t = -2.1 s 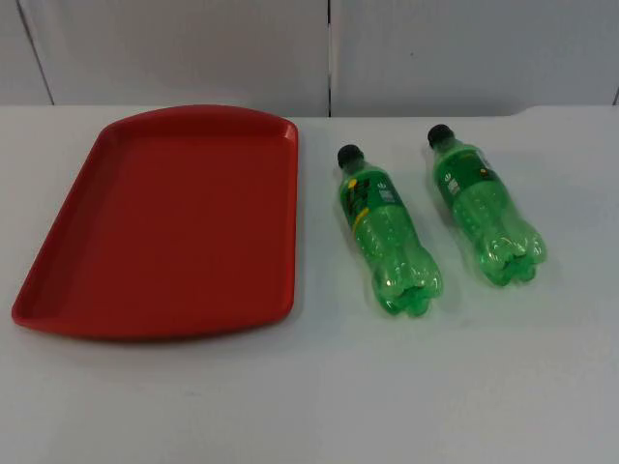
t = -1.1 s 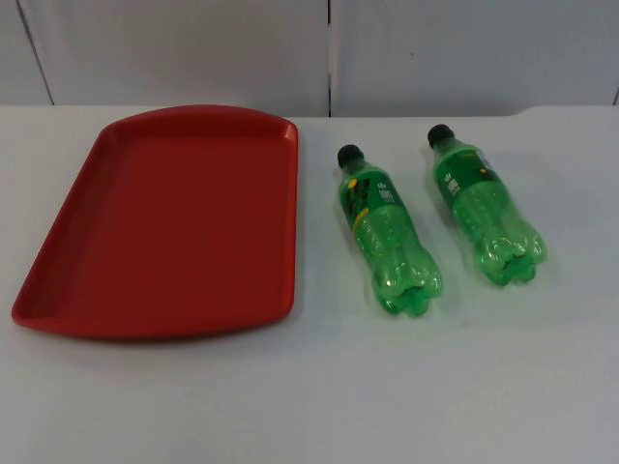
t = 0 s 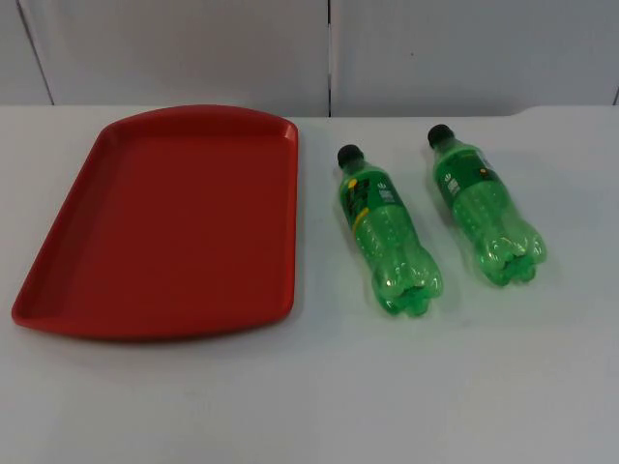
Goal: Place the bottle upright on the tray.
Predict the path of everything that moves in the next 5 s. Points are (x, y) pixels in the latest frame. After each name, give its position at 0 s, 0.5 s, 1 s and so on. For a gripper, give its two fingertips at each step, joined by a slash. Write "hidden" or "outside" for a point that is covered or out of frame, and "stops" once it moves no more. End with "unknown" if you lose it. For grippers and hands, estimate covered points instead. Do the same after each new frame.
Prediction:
left gripper: outside outside outside outside outside (78, 27)/(209, 8) (208, 78)/(334, 59) (313, 164)/(433, 140) (324, 202)/(435, 187) (327, 205)/(432, 190) (320, 210)/(418, 195)

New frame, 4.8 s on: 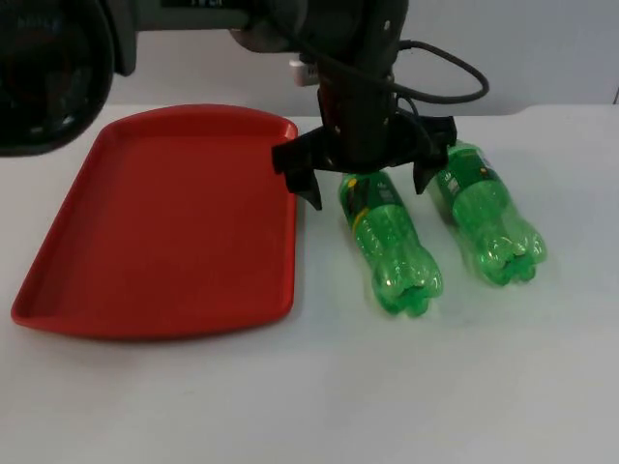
green plastic soda bottle: (387, 232) (387, 232) (387, 232) (385, 232) (378, 232) (367, 162) hidden hidden hidden hidden (88, 8)
left gripper: (319, 209)/(419, 193) (322, 212)/(417, 198) (326, 215)/(415, 203) (326, 229)/(409, 217) (336, 227)/(401, 216) (334, 151)/(393, 140) outside outside outside outside outside

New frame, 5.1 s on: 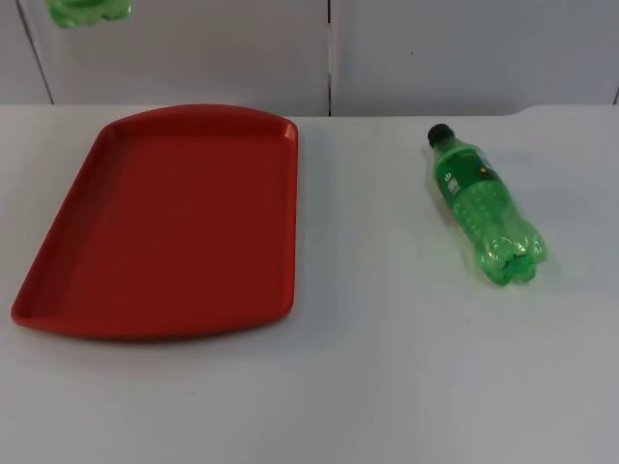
green plastic soda bottle: (88, 8) (75, 17) (118, 37) (177, 79) (203, 109) (166, 106) (143, 104) (139, 105) (134, 110) (127, 112) (125, 113)
left gripper: outside outside (89, 0)/(160, 0) (147, 26)/(213, 25) (176, 68)/(233, 68) (138, 65)/(195, 65) (115, 64)/(173, 64) (108, 67)/(172, 67) (99, 84)/(188, 85) (96, 99)/(192, 101) (91, 126)/(188, 128)

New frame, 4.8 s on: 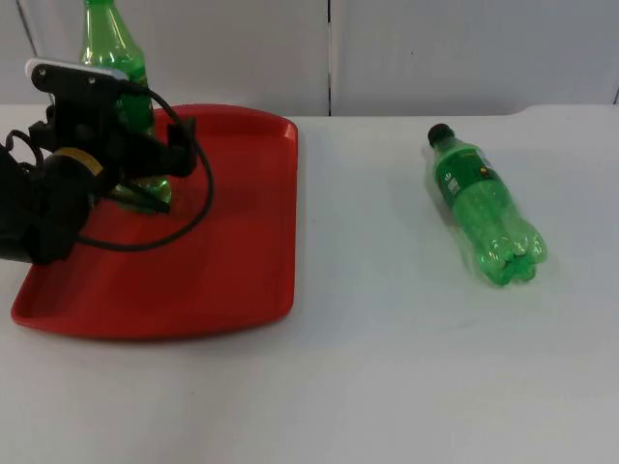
left gripper: (95, 118)/(191, 120) (86, 138)/(185, 141) (73, 152)/(176, 160) (34, 117)/(147, 141) (0, 47)/(96, 76) (0, 5)/(56, 27) outside outside outside outside outside

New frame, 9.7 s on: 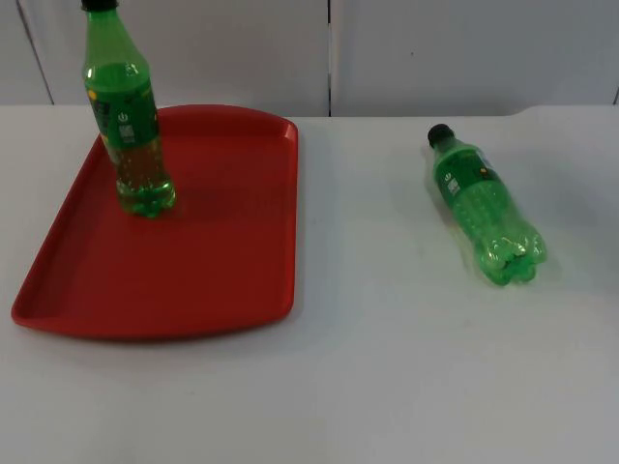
green plastic soda bottle: (484, 207) (484, 207) (484, 207) (484, 207) (484, 207) (484, 207) (484, 207) (485, 202) (507, 70) hidden hidden
right gripper: outside outside (477, 48)/(580, 44) (451, 128)/(550, 127) (428, 174)/(523, 174) (417, 186)/(506, 183) (419, 201)/(504, 193) (439, 199)/(497, 186) (454, 68)/(520, 52) outside outside

